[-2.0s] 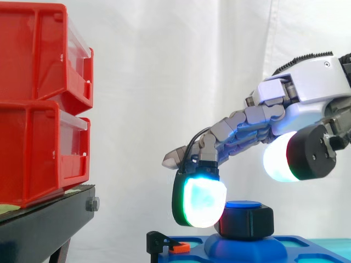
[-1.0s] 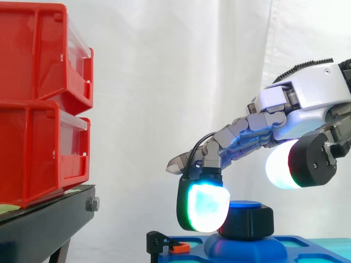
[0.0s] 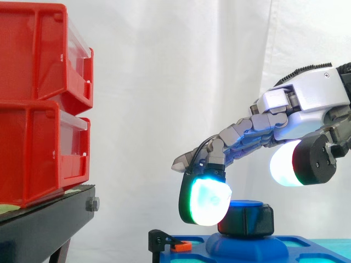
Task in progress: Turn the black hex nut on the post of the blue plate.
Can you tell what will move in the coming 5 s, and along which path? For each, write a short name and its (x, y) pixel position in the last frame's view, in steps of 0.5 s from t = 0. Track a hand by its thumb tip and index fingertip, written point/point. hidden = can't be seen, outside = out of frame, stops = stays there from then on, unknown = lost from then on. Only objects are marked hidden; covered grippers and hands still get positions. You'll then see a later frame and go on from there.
five-fingered robot hand: (275, 172)/(212, 220) (274, 170)/(211, 216) (274, 167)/(210, 211) (273, 165)/(213, 209) (257, 135)/(201, 181) (249, 133)/(190, 183) (255, 171)/(187, 205) (263, 207)/(186, 217) (266, 220)/(186, 216) (269, 225)/(189, 221) (271, 230)/(192, 225)

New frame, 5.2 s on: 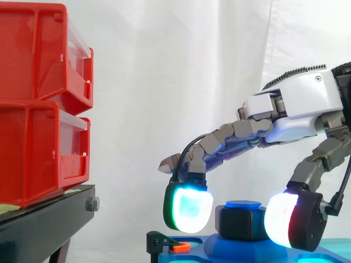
five-fingered robot hand: (272, 232)/(193, 227) (269, 229)/(195, 227) (269, 229)/(196, 227) (268, 231)/(197, 228) (273, 248)/(199, 239) (270, 247)/(196, 240) (267, 246)/(198, 239) (262, 244)/(199, 239) (262, 223)/(195, 225) (287, 179)/(212, 196) (335, 151)/(270, 171)

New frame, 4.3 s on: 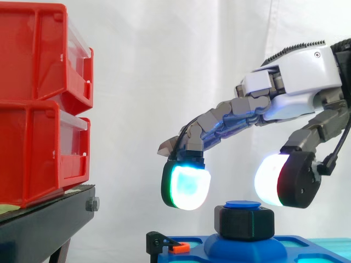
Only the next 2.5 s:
five-fingered robot hand: (262, 192)/(190, 204) (325, 161)/(245, 184) (350, 137)/(308, 151) (350, 147)/(313, 149) (350, 146)/(314, 138) (350, 138)/(311, 123)

